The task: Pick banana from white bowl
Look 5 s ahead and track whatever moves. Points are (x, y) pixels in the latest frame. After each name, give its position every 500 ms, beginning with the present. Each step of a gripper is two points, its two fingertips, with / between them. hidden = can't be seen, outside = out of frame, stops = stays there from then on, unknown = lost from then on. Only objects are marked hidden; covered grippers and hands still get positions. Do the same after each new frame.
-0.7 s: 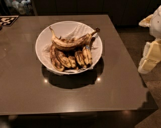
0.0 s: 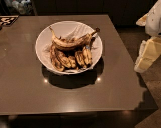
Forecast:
robot gripper with yellow fingers: (139, 71)/(137, 23) (128, 68)/(126, 22) (116, 65)/(116, 20) (103, 63)/(102, 19) (90, 62)/(88, 19) (84, 57)/(82, 20) (80, 55)/(78, 23) (77, 55)/(75, 27) (75, 53)/(74, 34) (75, 52)/(74, 40) (74, 52)/(74, 41)

